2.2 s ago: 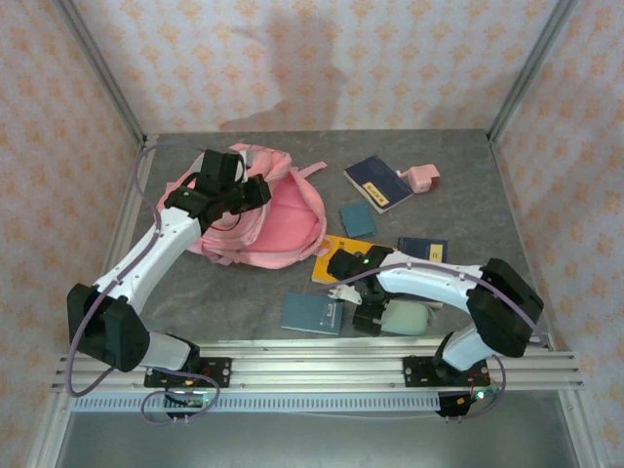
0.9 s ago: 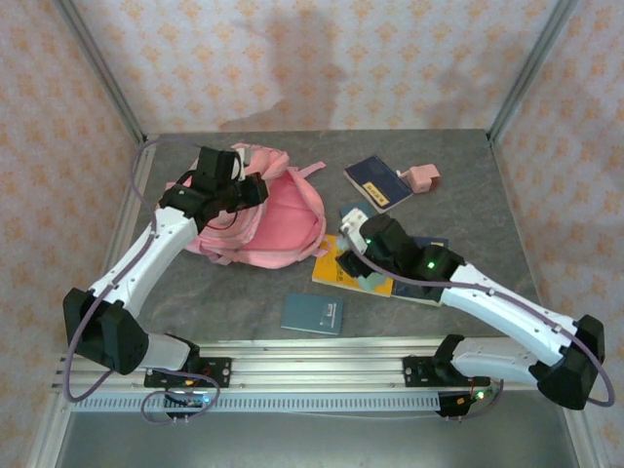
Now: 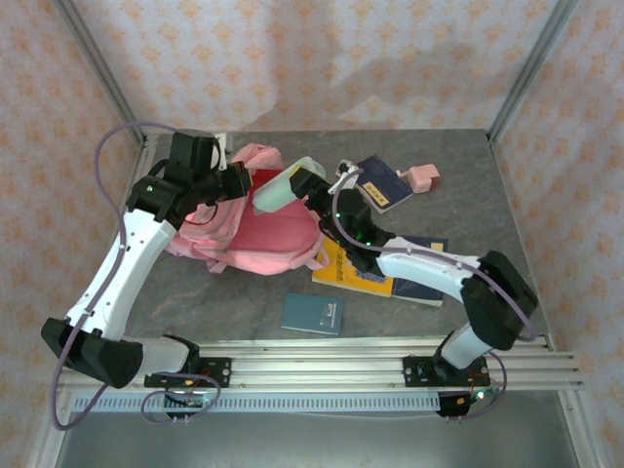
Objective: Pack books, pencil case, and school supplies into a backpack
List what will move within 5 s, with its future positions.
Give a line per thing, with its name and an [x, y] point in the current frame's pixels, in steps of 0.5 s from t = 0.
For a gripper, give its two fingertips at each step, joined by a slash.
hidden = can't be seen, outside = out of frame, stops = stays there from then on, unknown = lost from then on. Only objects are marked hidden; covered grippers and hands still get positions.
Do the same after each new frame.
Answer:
pale green pencil case: [289, 185] [267, 199] hidden hidden hidden hidden hidden hidden hidden hidden hidden
robot's left gripper: [254, 178]/[254, 178] [258, 171]/[258, 171] [263, 168]/[263, 168] [257, 164]/[257, 164] [261, 180]/[261, 180] [279, 199]/[279, 199] [284, 202]/[284, 202] stops
robot's right gripper: [287, 174]/[303, 176] [266, 190]/[277, 198] [221, 202]/[239, 217] [236, 202]/[263, 207] [288, 193]/[321, 186] [372, 170]/[407, 175] [417, 151]/[445, 166] [419, 154]/[436, 180] [412, 166]/[425, 189] [414, 172]/[423, 190] [422, 167]/[433, 184]

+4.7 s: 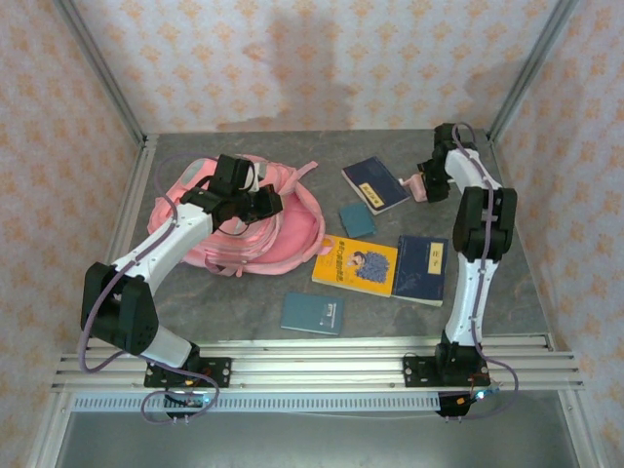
pink pencil sharpener: [423, 186] [409, 171] [359, 193] [301, 225] [277, 219] hidden hidden hidden hidden hidden hidden
robot's left gripper: [286, 206]/[286, 206] [284, 203]/[284, 203] [272, 188]/[272, 188] [263, 185]/[263, 185] [263, 185]/[263, 185] [263, 184]/[263, 184] [265, 180]/[265, 180] [261, 179]/[261, 179] [278, 180]/[278, 180] [297, 193]/[297, 193] [303, 200]/[303, 200]
robot's right gripper: [416, 176]/[425, 193] [406, 155]/[419, 171] [306, 201]/[323, 205] [278, 231]/[297, 230] [260, 209]/[275, 215] [247, 186]/[258, 198] [231, 184]/[250, 201] [256, 182]/[283, 185] [332, 188]/[351, 189] [356, 217]/[376, 220] [345, 214]/[361, 217]

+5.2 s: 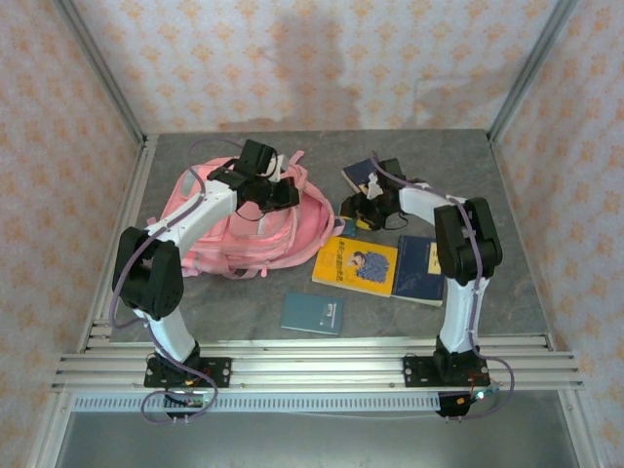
pink backpack: [246, 218] [246, 218] [239, 216] [232, 214] [232, 214] [230, 214] [228, 213] [224, 212] [224, 212] [225, 214] [227, 217]
small teal wallet: [343, 219] [341, 219] [338, 220] [333, 220] [325, 220] [322, 220] [323, 216] [332, 207] [325, 197] [289, 200] [254, 206]
robot's left gripper: [303, 200]/[303, 200] [302, 200]/[302, 200] [283, 183]/[283, 183] [286, 192]/[286, 192] [288, 195]/[288, 195] [290, 202]/[290, 202] [284, 197]/[284, 197] [269, 184]/[269, 184] [269, 182]/[269, 182] [244, 180]/[244, 180] [243, 180]/[243, 180]
robot's right gripper: [337, 217]/[350, 221] [345, 218]/[351, 222] [343, 207]/[353, 211] [331, 210]/[342, 216] [327, 206]/[335, 215] [324, 217]/[329, 220] [329, 219]/[329, 219] [341, 210]/[341, 210] [344, 192]/[344, 192] [291, 197]/[291, 197] [258, 204]/[258, 204]

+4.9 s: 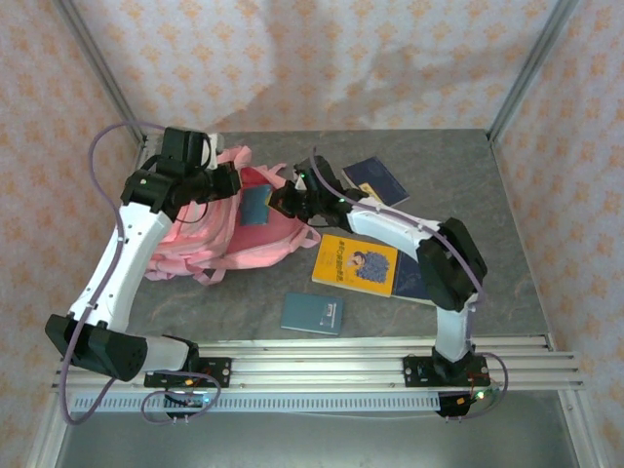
grey-blue notebook: [312, 313] [312, 313] [312, 313] [312, 313] [312, 313] [313, 313] [313, 314] [315, 310] [314, 290] [311, 269] [313, 264]
robot's left gripper: [243, 180]/[243, 180] [245, 180]/[245, 180] [266, 199]/[266, 199] [267, 216]/[285, 214] [273, 297]/[291, 298] [286, 307]/[301, 307] [291, 308]/[305, 306] [298, 307]/[309, 304] [313, 297]/[316, 296] [304, 256]/[306, 256] [301, 251]/[303, 251]
robot's right gripper: [263, 207]/[263, 207] [232, 207]/[247, 211] [278, 218]/[297, 214] [325, 287]/[341, 285] [330, 305]/[342, 308] [328, 311]/[337, 314] [330, 313]/[337, 316] [331, 313]/[337, 315] [329, 301]/[340, 305] [327, 276]/[340, 272] [320, 258]/[317, 251]

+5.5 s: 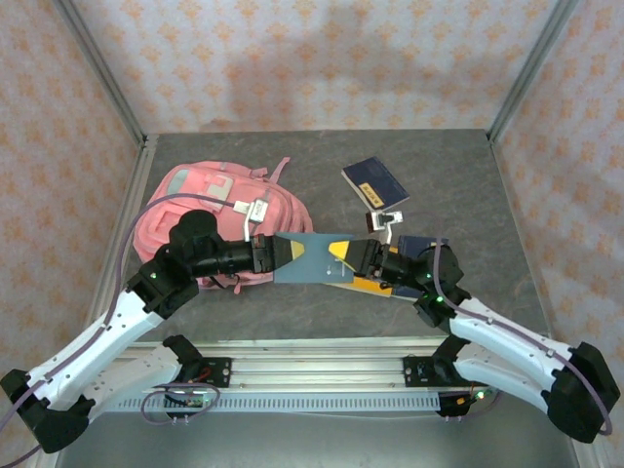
pink backpack: [223, 224] [223, 224] [223, 224] [224, 225] [230, 229] [236, 233] stops
grey-blue notebook: [314, 258] [324, 260] [357, 260] [361, 258] [336, 244] [312, 231] [298, 220] [293, 214] [293, 214] [296, 233] [286, 238]
robot's left gripper: [303, 253]/[304, 253] [303, 254]/[307, 255] [262, 221]/[281, 221] [260, 212]/[279, 213] [270, 219]/[270, 219] [262, 201]/[262, 201] [251, 200]/[267, 200] [275, 211]/[295, 216] [287, 213]/[287, 213] [254, 195]/[254, 195] [248, 198]/[248, 198]
robot's right gripper: [329, 261]/[326, 256] [332, 262]/[332, 261] [357, 258]/[359, 258] [361, 258]/[364, 257] [358, 256]/[361, 255] [330, 233]/[333, 233] [298, 218]/[300, 218] [293, 211]/[295, 212] [293, 210]/[294, 211] [305, 231]/[307, 231] [279, 226]/[281, 227]

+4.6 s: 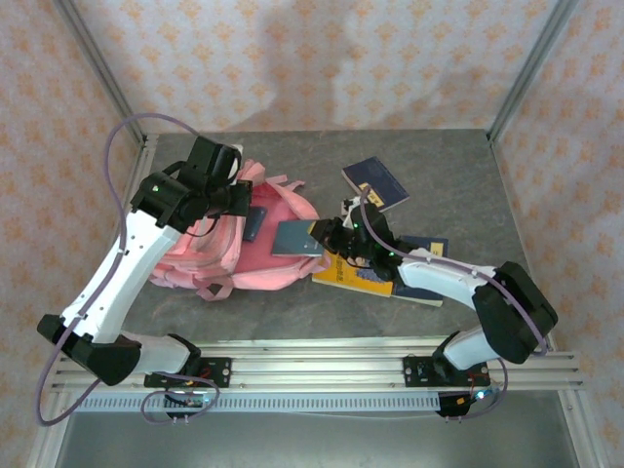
pink backpack: [234, 232] [235, 233] [235, 234] [236, 235] [232, 235] [208, 225] stops
grey-blue notebook: [297, 238] [283, 238] [268, 239] [253, 239] [256, 239] hidden hidden hidden hidden hidden hidden
yellow book: [355, 265] [355, 265] [355, 265] [355, 265] [355, 265] [355, 265] [353, 264] [345, 259] [337, 254] [342, 257] [343, 257]
robot's left gripper: [248, 196]/[248, 196] [249, 198]/[249, 198] [249, 198]/[249, 198] [256, 203]/[256, 203] [275, 217]/[275, 217] [264, 213]/[271, 215] [331, 211]/[347, 218] [351, 241]/[364, 247] [340, 252]/[354, 257] [330, 239]/[345, 242] [330, 242]/[344, 244]
robot's right gripper: [304, 235]/[306, 236] [268, 220]/[270, 221] [248, 231]/[255, 235] [256, 223]/[277, 224] [327, 233]/[352, 234] [370, 252]/[394, 258] [373, 274]/[381, 280] [363, 280]/[365, 282] [365, 250]/[368, 253] [368, 239]/[376, 244] [358, 263]/[367, 271]

